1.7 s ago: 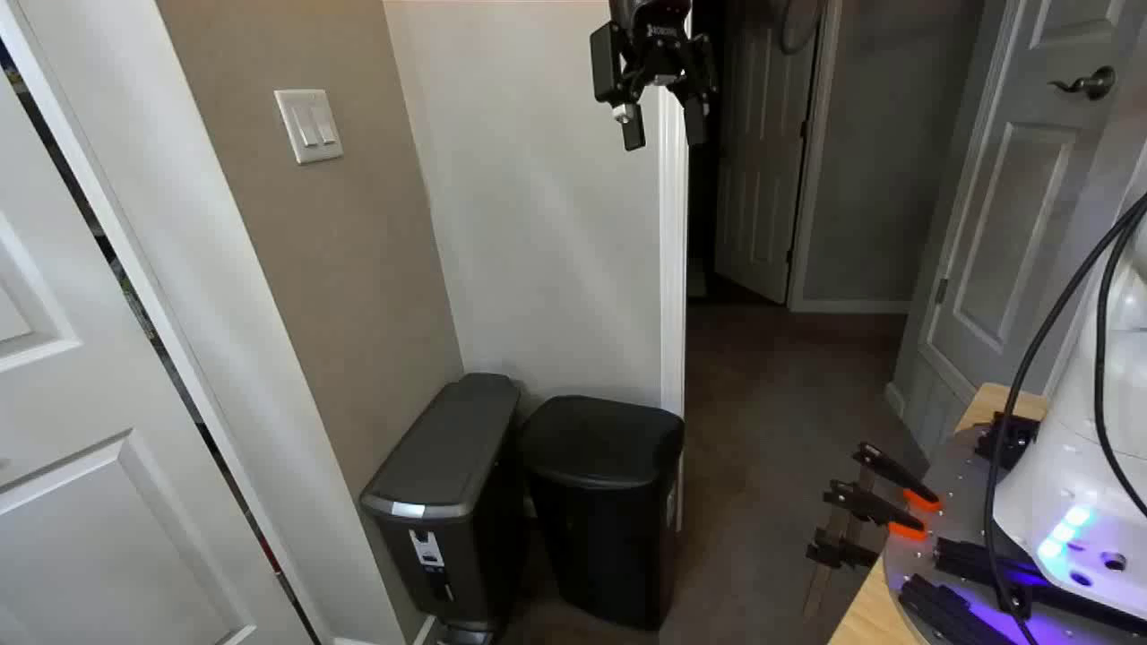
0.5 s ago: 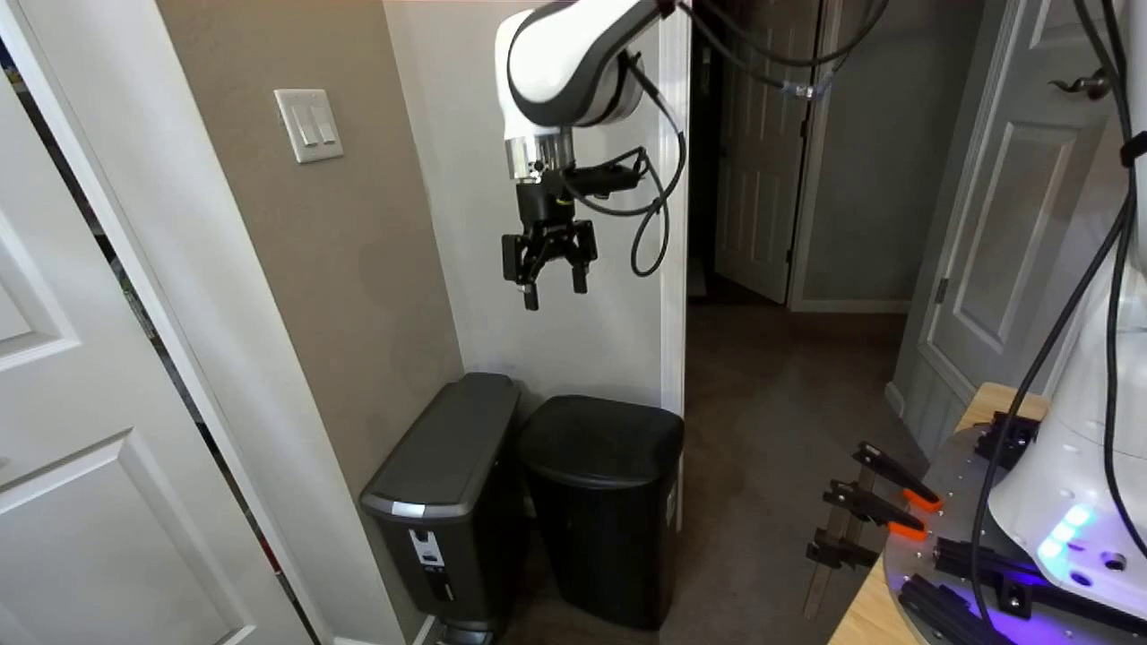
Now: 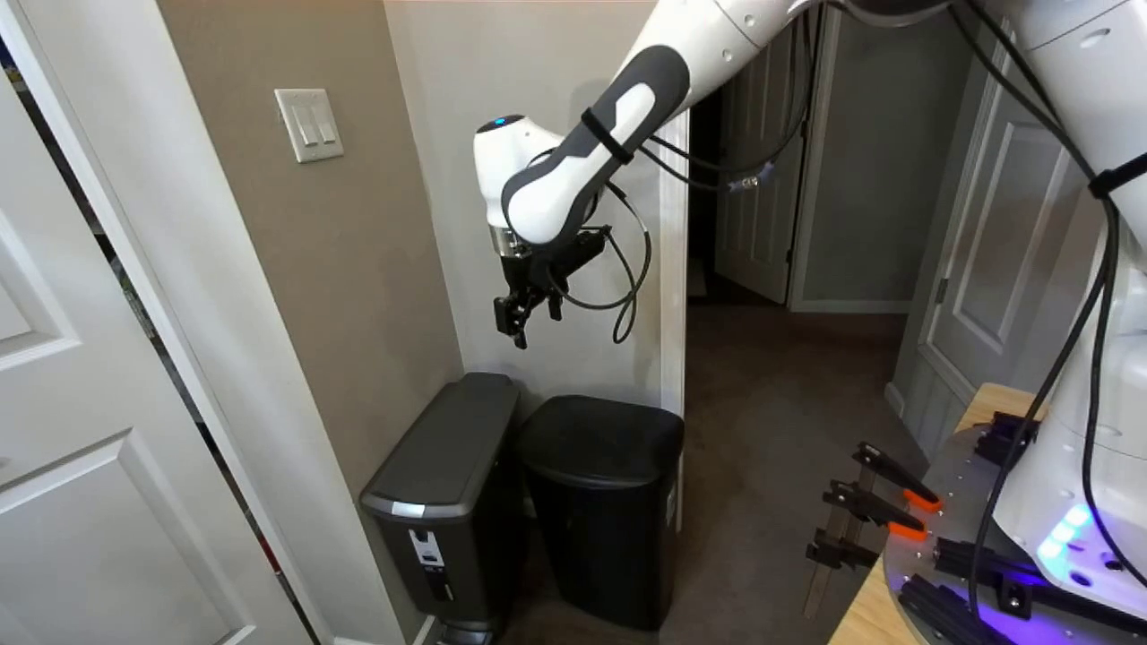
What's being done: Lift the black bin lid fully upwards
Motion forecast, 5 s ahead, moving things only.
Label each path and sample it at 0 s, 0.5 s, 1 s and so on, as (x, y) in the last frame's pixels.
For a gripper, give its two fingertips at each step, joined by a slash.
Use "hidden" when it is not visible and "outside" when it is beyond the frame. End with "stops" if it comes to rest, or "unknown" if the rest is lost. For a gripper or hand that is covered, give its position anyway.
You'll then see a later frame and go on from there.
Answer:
gripper: (555, 320)/(522, 345) (562, 328)/(536, 359) (562, 332)/(537, 363) (570, 346)/(546, 378) (583, 410)/(565, 443) (571, 428)/(555, 461) (580, 435)/(568, 472) (592, 429)/(585, 467) (591, 430)/(584, 468) (593, 438)/(587, 477) (609, 473)/(613, 516)

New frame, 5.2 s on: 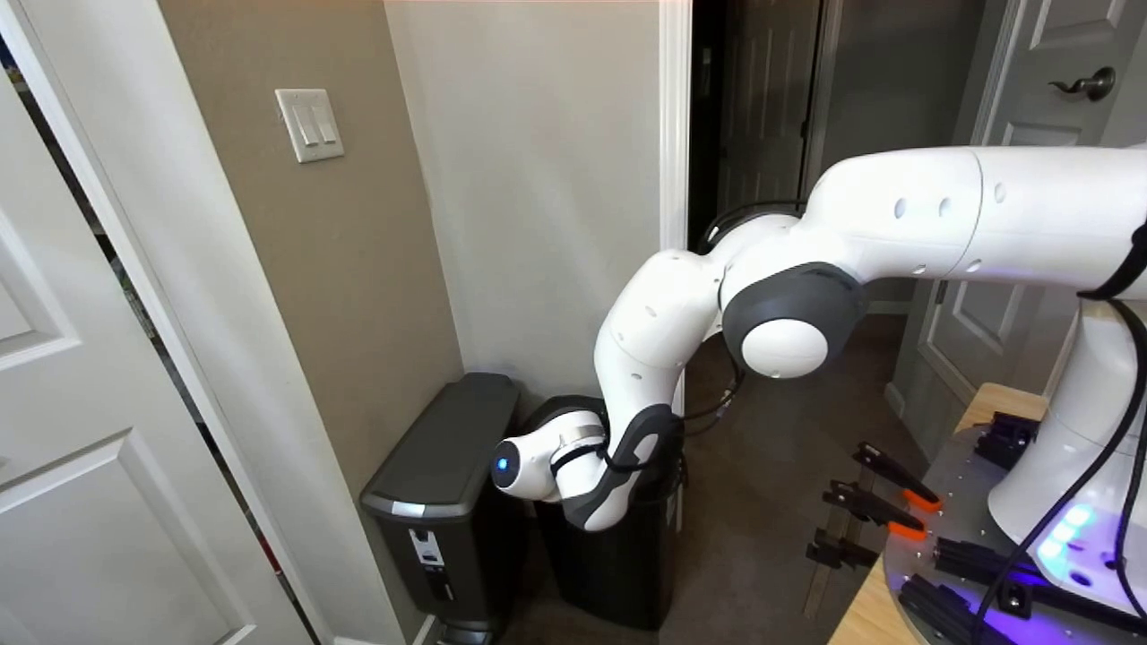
gripper: (608, 468)/(616, 510) (608, 453)/(620, 494) (608, 461)/(620, 502) (607, 457)/(620, 498) (617, 460)/(625, 501) (632, 438)/(636, 476) (622, 447)/(622, 486) (617, 446)/(616, 486) (618, 435)/(617, 475) (624, 419)/(621, 461) (638, 403)/(632, 444)

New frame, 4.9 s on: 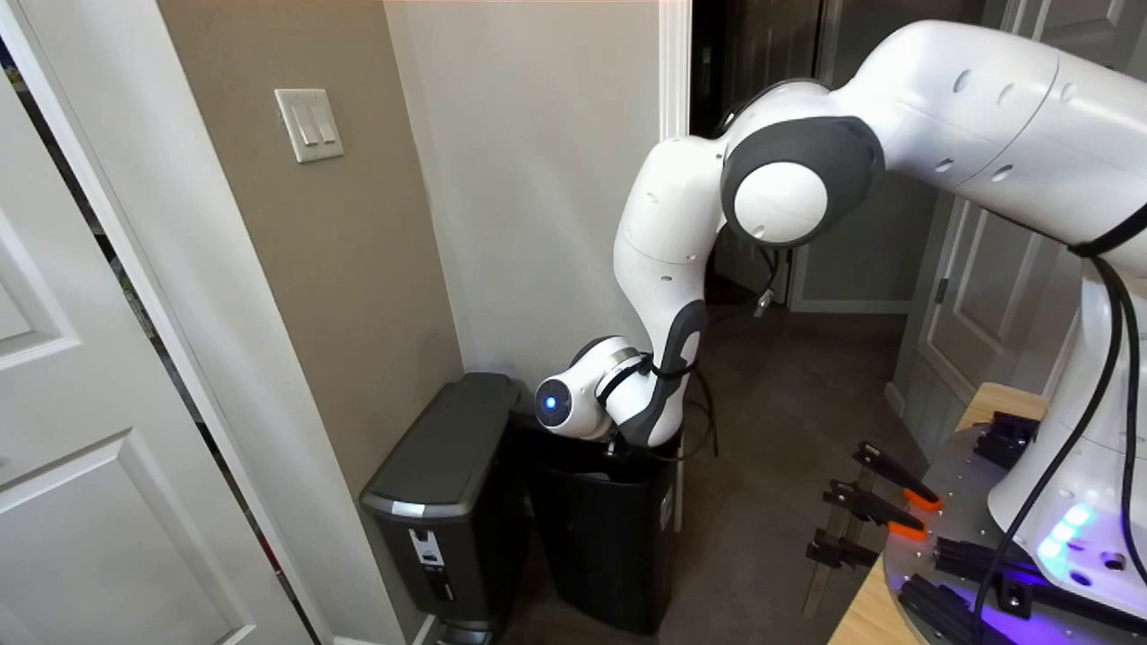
black bin lid: (595, 425) (597, 419) (598, 413) (599, 410) (597, 412) (600, 395) (606, 382) (609, 370) (611, 368) (612, 365) (618, 359)
gripper: (636, 405)/(630, 446) (644, 393)/(634, 432) (643, 391)/(633, 430) (643, 392)/(633, 431) (640, 399)/(628, 438) (639, 364)/(623, 400) (650, 334)/(628, 365) (671, 320)/(645, 345) (673, 317)/(646, 340) (679, 318)/(650, 339) (692, 316)/(661, 333)

